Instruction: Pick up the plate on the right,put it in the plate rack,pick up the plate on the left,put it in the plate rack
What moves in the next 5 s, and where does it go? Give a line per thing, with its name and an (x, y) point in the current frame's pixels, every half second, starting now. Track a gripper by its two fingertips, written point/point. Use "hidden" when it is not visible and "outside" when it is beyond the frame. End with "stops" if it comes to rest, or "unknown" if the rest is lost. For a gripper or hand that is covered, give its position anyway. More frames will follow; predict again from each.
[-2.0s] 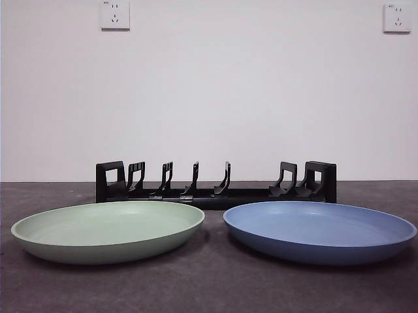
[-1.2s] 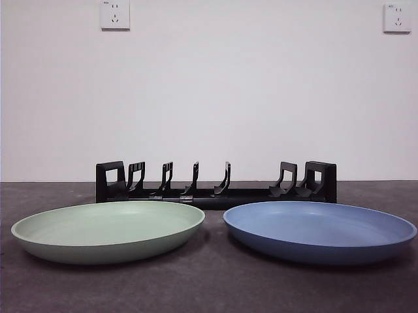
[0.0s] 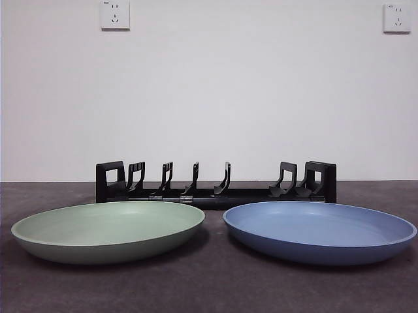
blue plate: (319, 232) (319, 232) (319, 232) (319, 232) (319, 232) (319, 232) (319, 232) (319, 231) (318, 210) (314, 118) (300, 49)
right gripper: outside outside (404, 22)/(417, 37) (367, 155)/(417, 170) (355, 193)/(416, 208) (355, 210)/(410, 225) (368, 216)/(395, 221) (371, 226)/(393, 228) (375, 194)/(384, 197) (373, 101)/(379, 105) (364, 36)/(372, 42)

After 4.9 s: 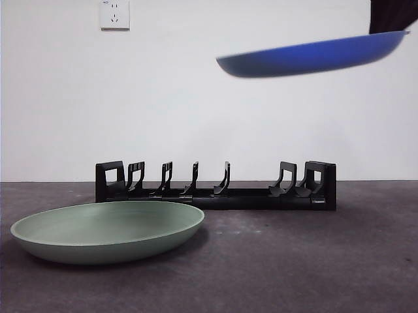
blue plate: (311, 56) (274, 31) (273, 28) (265, 21) (257, 21) (240, 43) (216, 47) (159, 40) (148, 82) (151, 128) (148, 143)
left gripper: outside (184, 25)/(190, 0) (191, 43)/(199, 1) (203, 39)/(206, 17) (210, 39)/(209, 29) (205, 50)/(203, 42) (202, 57)/(199, 50) (164, 6)/(159, 4) (154, 61)/(150, 59) (159, 111)/(155, 109) (157, 132)/(154, 129)
right gripper: (374, 42)/(382, 47) (340, 23)/(348, 30) (337, 19)/(346, 28) (328, 25)/(336, 33) (321, 26)/(329, 35) (305, 10)/(325, 21) (295, 0)/(323, 12) outside (344, 51)/(387, 76) (321, 60)/(364, 86) (313, 59)/(356, 84)

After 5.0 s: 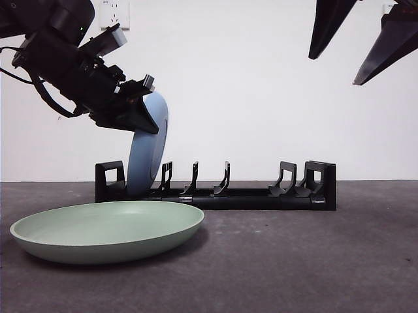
blue plate: (148, 143) (155, 148) (159, 150) stops
green plate: (108, 232) (108, 232) (108, 232) (108, 232) (108, 232) (108, 232) (108, 232) (108, 232) (107, 232) (101, 232) (180, 135)
left gripper: (157, 132)/(153, 130) (160, 135)/(149, 135) (162, 135)/(148, 138) (150, 89)/(134, 95) outside outside outside outside outside outside outside
right gripper: (312, 59)/(356, 84) (313, 60)/(357, 85) (313, 61)/(357, 85) (306, 57)/(349, 81) (256, 98)/(298, 121) (202, 162)/(245, 181) (182, 200)/(226, 217) (175, 210)/(210, 224) (177, 224)/(200, 234) (181, 222)/(192, 226) (252, 121)/(260, 125)

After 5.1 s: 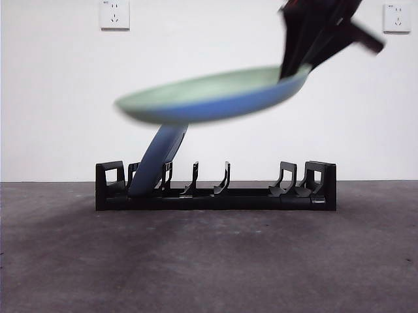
green plate: (213, 96) (267, 25) (272, 10) (273, 16) (272, 18) (267, 19) (241, 25) (224, 80) (221, 119) (218, 140) (219, 148)
left gripper: outside (184, 35)/(207, 12) (206, 55)/(213, 8) (218, 38)/(216, 25) (223, 37)/(221, 27) outside (246, 3)/(241, 1) (237, 67)/(233, 65) (233, 113)/(228, 110) (229, 140)/(225, 137) (227, 152)/(220, 149)
right gripper: (280, 82)/(289, 85) (329, 27)/(336, 38) (330, 18)/(337, 27) (336, 21)/(343, 30) (338, 20)/(345, 30) outside outside outside outside outside outside

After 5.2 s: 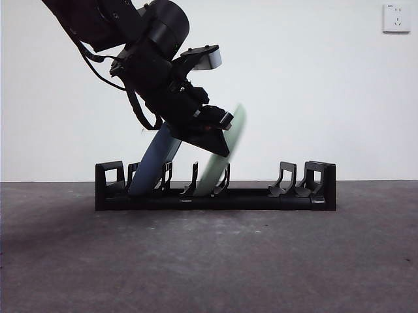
left gripper: (227, 155)/(218, 152) (244, 132)/(230, 132) outside outside outside outside outside outside outside outside outside

